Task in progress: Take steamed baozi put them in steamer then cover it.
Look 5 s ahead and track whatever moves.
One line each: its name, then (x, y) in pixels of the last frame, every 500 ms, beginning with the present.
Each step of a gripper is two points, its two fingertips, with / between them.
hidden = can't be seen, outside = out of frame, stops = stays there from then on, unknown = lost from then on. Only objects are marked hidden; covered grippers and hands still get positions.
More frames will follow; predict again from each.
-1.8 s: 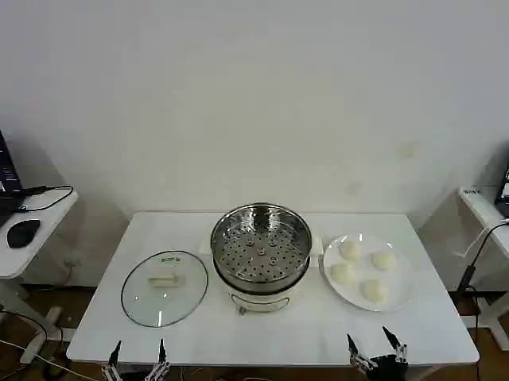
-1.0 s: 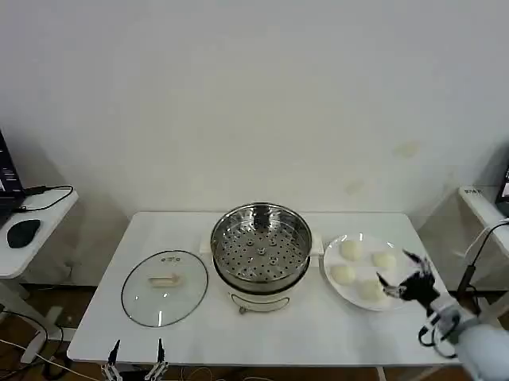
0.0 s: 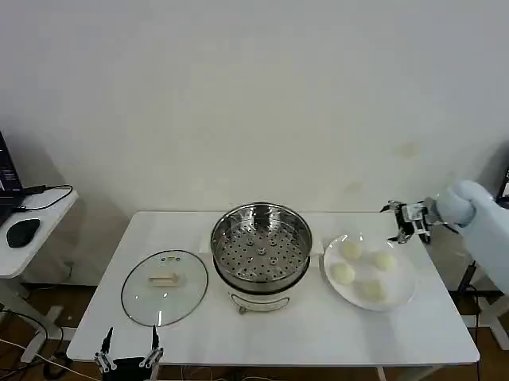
white baozi: (351, 250) (351, 250) (351, 250) (351, 250) (351, 250) (351, 250) (351, 250) (351, 250) (350, 249) (349, 241) (347, 222)
robot's left gripper: (119, 326)/(156, 323) (111, 320)/(149, 317) (103, 318)/(142, 314) (99, 316)/(138, 312) (99, 315)/(138, 311) stops
robot's right gripper: (382, 243)/(376, 220) (367, 252)/(359, 231) (361, 259)/(353, 238) (356, 261)/(350, 244) (357, 258)/(351, 242) (363, 244)/(355, 223) (362, 256)/(354, 234) (359, 261)/(351, 240) (355, 262)/(348, 244) (353, 260)/(348, 246) (358, 245)/(353, 231)

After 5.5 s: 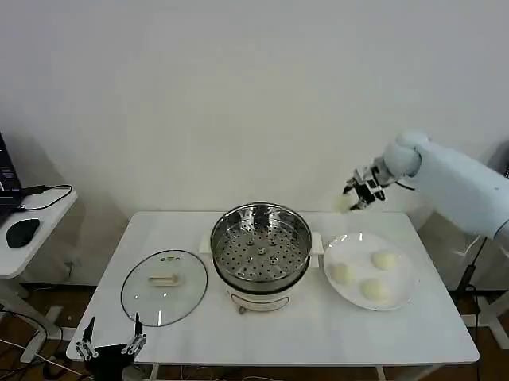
white baozi: (344, 202) (301, 208) (264, 214) (258, 224) stops
white baozi: (343, 273) (343, 273) (343, 273) (343, 273) (343, 273) (343, 273) (343, 273) (343, 273) (343, 273) (344, 269) (346, 258)
robot's left gripper: (99, 313)/(138, 309) (93, 312)/(132, 308) (83, 311)/(123, 307) (81, 312)/(121, 307) (80, 311)/(120, 306) (84, 306)/(123, 302) (95, 288)/(134, 287) (104, 282)/(143, 282) (103, 281)/(142, 281) (99, 283)/(139, 283) (99, 283)/(138, 283)
robot's right gripper: (345, 208)/(339, 193) (295, 200)/(285, 185) (268, 224)/(254, 213) (267, 231)/(252, 223) (271, 233)/(250, 223) (277, 216)/(255, 203) (354, 228)/(335, 207) (380, 272)/(365, 248) (365, 282)/(354, 258) (349, 284)/(339, 262) (343, 282)/(336, 266)

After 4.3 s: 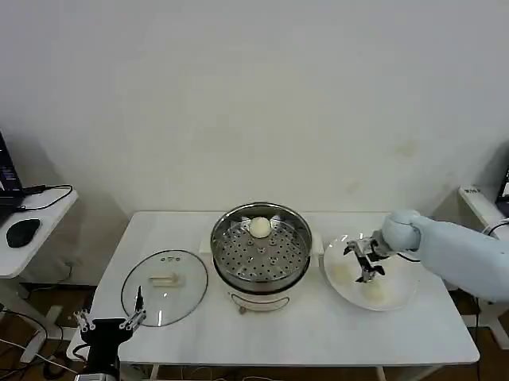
white baozi: (343, 273) (345, 262) (347, 251) (349, 240) (317, 210) (265, 220) (239, 237) (234, 245) stops
robot's left gripper: (101, 282)/(140, 283) (98, 283)/(138, 283) (99, 283)/(139, 283) (105, 279)/(144, 280) (105, 273)/(144, 274) (96, 269)/(135, 269) (89, 265)/(129, 264) (88, 264)/(128, 263) (91, 264)/(131, 263) (94, 264)/(134, 263) (104, 267)/(142, 268)
robot's right gripper: (351, 282)/(341, 260) (343, 284)/(335, 265) (343, 280)/(337, 264) (349, 249)/(343, 232) (313, 223)/(307, 204) (262, 236)/(258, 216) (239, 250)/(235, 231) (234, 259)/(230, 240) (234, 257)/(230, 232) (264, 234)/(257, 208) (358, 240)/(347, 215)

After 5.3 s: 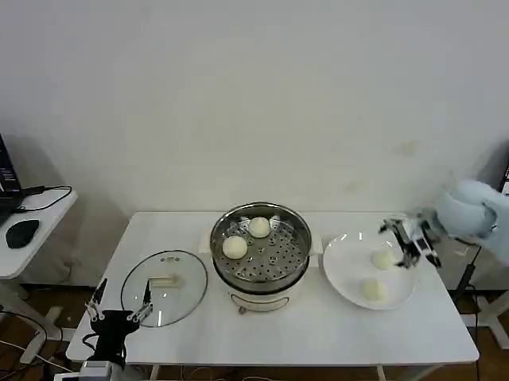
white baozi: (374, 290) (373, 290) (372, 290) (371, 290) (370, 289) (370, 265) (349, 221) (296, 226) (260, 248) (259, 268) (261, 267)
robot's left gripper: (110, 274)/(148, 276) (111, 282)/(148, 284) (107, 284)/(144, 286) (105, 283)/(142, 285) (103, 284)/(141, 285) (102, 283)/(140, 284) (99, 280)/(137, 281) (93, 280)/(131, 280) (84, 281)/(123, 280) stops
robot's right gripper: (390, 268)/(378, 242) (396, 299)/(383, 273) (389, 304)/(378, 279) (378, 302)/(368, 280) (374, 299)/(368, 286) (377, 282)/(371, 269) (352, 227)/(346, 213) (286, 227)/(277, 213) (266, 259)/(254, 248) (267, 275)/(254, 265) (273, 276)/(250, 260)

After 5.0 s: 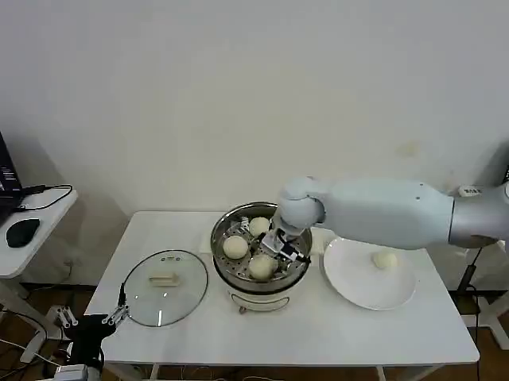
white baozi: (384, 260) (384, 260) (384, 260) (384, 260) (384, 260) (384, 260) (384, 260) (383, 259) (383, 244) (358, 213) (310, 208)
robot's left gripper: (83, 281)/(122, 279) (83, 280)/(123, 279) (86, 274)/(125, 274) (96, 270)/(134, 271) (95, 274)/(132, 274) (91, 279)/(128, 279) (91, 280)/(128, 280) (91, 279)/(128, 279) (93, 277)/(130, 277) (93, 273)/(130, 273) (91, 271)/(129, 271)
robot's right gripper: (273, 276)/(250, 260) (272, 262)/(250, 245) (298, 228)/(281, 207) (382, 240)/(370, 216) (397, 267)/(387, 244) (388, 273)/(380, 251) (385, 270)/(379, 248) (386, 269)/(381, 253) (385, 258)/(381, 241) (361, 222)/(358, 204) (307, 217)/(304, 197)

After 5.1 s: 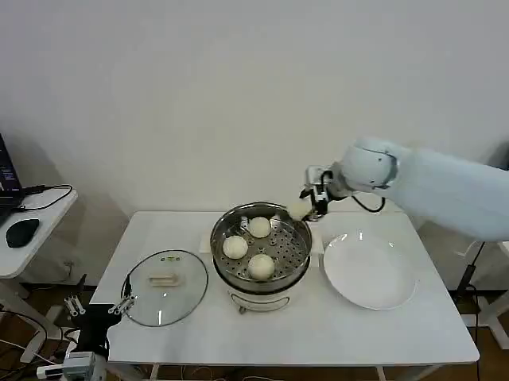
white baozi: (299, 209) (292, 222) (284, 235) (282, 241) stops
robot's left gripper: (90, 271)/(128, 271) (91, 268)/(129, 268) (90, 269)/(129, 269) (90, 269)/(128, 269) (90, 268)/(128, 268) (91, 268)/(128, 268) (101, 274)/(137, 275) (95, 271)/(131, 274) (113, 265)/(139, 277) (144, 268)/(156, 285) (157, 265)/(165, 283)
robot's right gripper: (299, 221)/(297, 200) (286, 240)/(285, 220) (281, 248)/(281, 229) (280, 253)/(282, 229) (278, 240)/(280, 215) (287, 211)/(294, 184) (299, 175)/(319, 150) (369, 195)/(401, 186) (420, 270)/(454, 270) (435, 284)/(471, 286) (439, 289)/(475, 293)

